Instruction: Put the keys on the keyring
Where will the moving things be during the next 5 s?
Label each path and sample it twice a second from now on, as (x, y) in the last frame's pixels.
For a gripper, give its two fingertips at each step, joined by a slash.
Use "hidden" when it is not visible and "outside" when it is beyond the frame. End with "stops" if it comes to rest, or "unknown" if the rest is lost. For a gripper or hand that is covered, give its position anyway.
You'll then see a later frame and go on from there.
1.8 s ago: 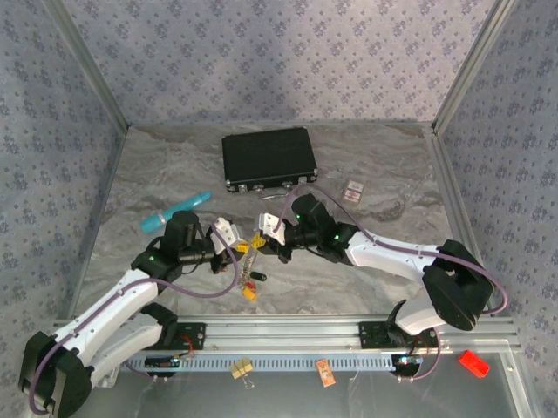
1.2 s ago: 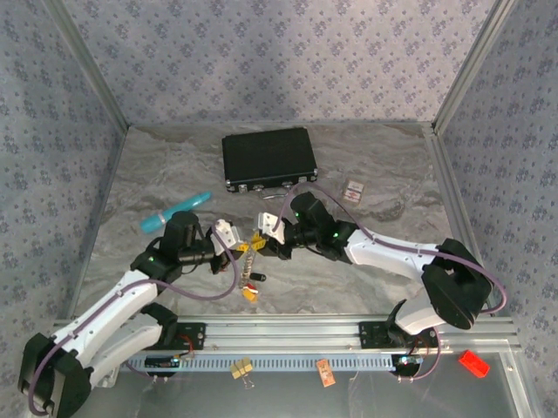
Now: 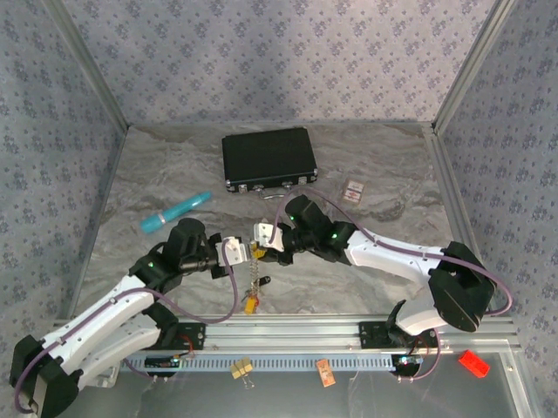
large metal keyring: (254, 266) (255, 265) (261, 255) (264, 256) stops
key with yellow tag: (250, 304) (250, 302) (258, 295) (260, 298) (263, 295) (265, 297) (263, 300) (263, 300) (262, 300) (263, 299) (268, 289)
key with black tag: (263, 280) (264, 280) (270, 280) (268, 281) (272, 273) stops
key with red tag: (255, 300) (257, 299) (269, 293) (270, 296) (272, 292) (276, 294) (276, 295) (276, 295) (276, 296) (276, 294) (277, 286)
robot's left gripper: (249, 252)/(249, 252) (247, 245)/(249, 251) (251, 245)/(253, 251) (246, 238)/(252, 248) (250, 245)/(256, 254) (246, 242)/(254, 250) (246, 237)/(253, 236) (256, 246)/(261, 243) (259, 245)/(261, 243) (259, 244)/(259, 244) (257, 237)/(257, 237)
robot's right gripper: (254, 254)/(253, 250) (256, 251)/(256, 250) (261, 248)/(260, 248) (264, 249)/(264, 249) (265, 245)/(265, 245) (267, 249)/(267, 249) (267, 251)/(267, 250) (266, 251)/(266, 251) (265, 252)/(265, 252) (264, 251)/(264, 251) (274, 251)/(274, 240)

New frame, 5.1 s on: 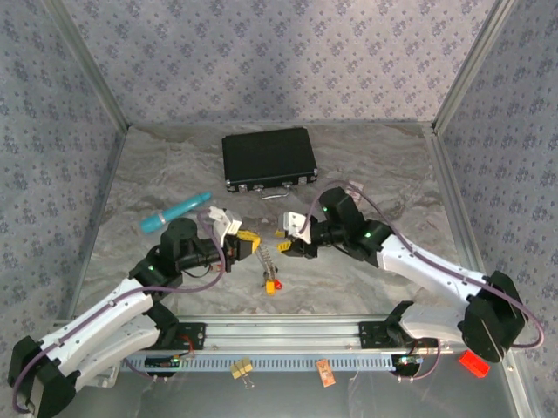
large metal keyring: (265, 259) (266, 259) (266, 260) (266, 260) (266, 259) (266, 262) (269, 266) (270, 271) stops
key with yellow tag: (269, 287) (270, 290) (269, 294) (268, 293) (266, 290) (266, 296) (272, 299) (273, 302) stops
key with black tag: (274, 271) (272, 276) (269, 279) (269, 276) (271, 269) (270, 270) hidden (267, 275) (267, 279) stops
key with red tag: (277, 284) (277, 289) (277, 291) (277, 289) (274, 287) (274, 289) (279, 289) (283, 288) (284, 292) stops
robot's left gripper: (259, 239)/(259, 239) (263, 243)/(263, 243) (263, 244)/(263, 244) (257, 237)/(262, 247) (257, 241)/(260, 247) (262, 246)/(263, 248) (263, 248)/(263, 248) (263, 252)/(263, 252) stops
robot's right gripper: (276, 247)/(276, 236) (269, 246)/(269, 238) (265, 249)/(265, 243) (265, 245)/(265, 245) (270, 241)/(270, 241) (268, 246)/(267, 246) (278, 245)/(278, 236) (270, 252)/(269, 243) (271, 253)/(271, 244) (274, 259)/(273, 249) (270, 257)/(270, 256)

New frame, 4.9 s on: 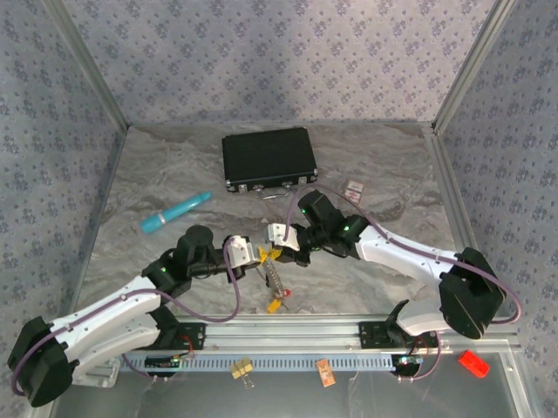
large metal keyring: (272, 274) (271, 274) (271, 274) (270, 273) (269, 273) (269, 273) (269, 273) (269, 273) (268, 272) (265, 271) (261, 264)
robot's left gripper: (266, 255)/(266, 255) (258, 245)/(262, 255) (259, 253)/(261, 259) (260, 256)/(261, 258) (260, 257)/(260, 257) (260, 257)/(260, 257) (260, 257)/(260, 257) (259, 255)/(261, 259) (260, 255)/(260, 258) (259, 256)/(259, 256) (254, 249)/(254, 249)
robot's right gripper: (270, 257)/(270, 255) (269, 256)/(269, 256) (267, 258)/(267, 257) (265, 256)/(265, 256) (266, 257)/(265, 249) (265, 259)/(264, 252) (262, 255)/(262, 254) (262, 256)/(262, 255) (261, 256)/(261, 255) (271, 253)/(270, 242) (281, 237)/(284, 227)

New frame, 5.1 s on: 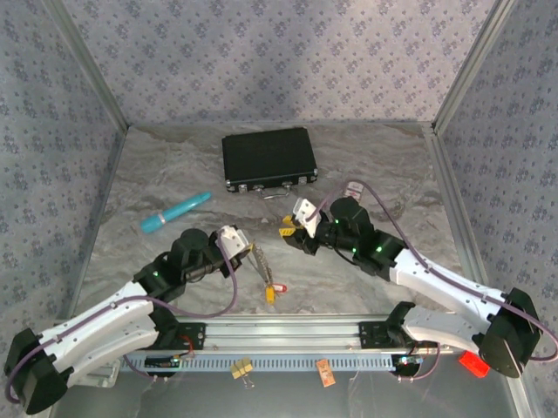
large metal keyring: (260, 262) (247, 237) (239, 231) (237, 230) (236, 229) (236, 229) (238, 230) (244, 237) (252, 246) (259, 252) (260, 255)
key with yellow tag: (269, 294) (259, 261) (250, 251) hidden hidden hidden hidden (251, 257) (255, 270) (258, 279) (258, 281)
key with black tag: hidden (264, 248) (258, 241) (256, 239) (257, 238) (257, 238) hidden (256, 239) (256, 239) hidden hidden
key with red tag: (279, 287) hidden (255, 246) hidden hidden hidden hidden (260, 252) (264, 256) (267, 262) (269, 265)
key with red tag: hidden (220, 267) (220, 267) (220, 267) (220, 267) hidden hidden (258, 272) (283, 265) (289, 263) (290, 264)
robot's left gripper: (251, 242)/(251, 242) (234, 220)/(234, 220) (223, 211)/(223, 211) (223, 212)/(223, 212) (223, 212)/(223, 212) (222, 212)/(222, 212) (224, 213)/(224, 213) (231, 218)/(232, 218) (245, 229)/(245, 229) (253, 237)/(253, 237) (253, 238)/(253, 238)
robot's right gripper: (280, 231)/(284, 222) (260, 258)/(263, 249) (238, 286)/(240, 274) (218, 273)/(221, 260) (209, 272)/(211, 260) (209, 268)/(210, 265) (226, 277)/(226, 277) (266, 271)/(266, 271) (295, 264)/(295, 264) (296, 265)/(304, 263) (298, 263)/(311, 261)

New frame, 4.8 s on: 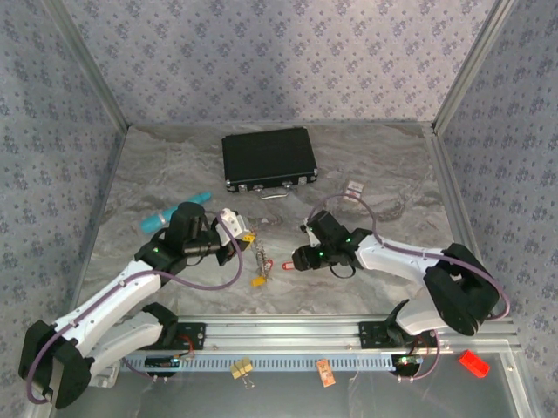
large metal keyring: (260, 254) (260, 256) (261, 257) (261, 257) (261, 257) (261, 257) (261, 257) (261, 258) (261, 258) (261, 259) (267, 263)
key with yellow tag: (258, 281) (259, 282) (259, 282) (259, 282) (259, 282) (259, 282) (259, 283) (259, 283) (259, 284) (259, 286) (263, 293)
key with red tag: (289, 264) (291, 263) (291, 263) (291, 263) (291, 263) (291, 263) (291, 263) (291, 263) (291, 263) (289, 251) (274, 245)
robot's left gripper: (253, 237)/(253, 237) (253, 238)/(253, 238) (254, 239)/(254, 239) (254, 240)/(254, 240) (255, 241)/(255, 241) (255, 241)/(255, 241) (255, 241)/(255, 241) (255, 242)/(255, 242) (255, 242)/(255, 242) (255, 242)/(255, 242) (263, 250)/(263, 250)
robot's right gripper: (297, 262)/(309, 259) (297, 268)/(307, 263) (302, 269)/(311, 261) (300, 269)/(307, 260) (299, 267)/(306, 257) (298, 267)/(302, 262) (298, 267)/(301, 263) (299, 266)/(300, 264) (299, 265)/(299, 265) (293, 253)/(294, 253) (280, 246)/(280, 246)

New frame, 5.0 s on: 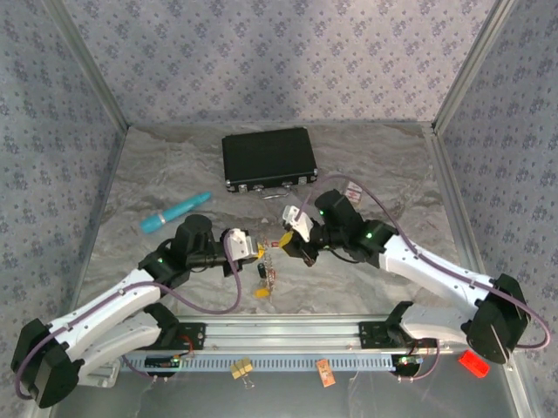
robot's right gripper: (280, 246)/(280, 246) (272, 253)/(272, 253) (287, 250)/(287, 250) (274, 253)/(274, 253) (270, 251)/(270, 250) (268, 249)/(268, 249) (268, 247)/(268, 247) (266, 245)/(266, 245) (267, 245)/(267, 245) (270, 243)/(270, 243) (275, 244)/(275, 243)

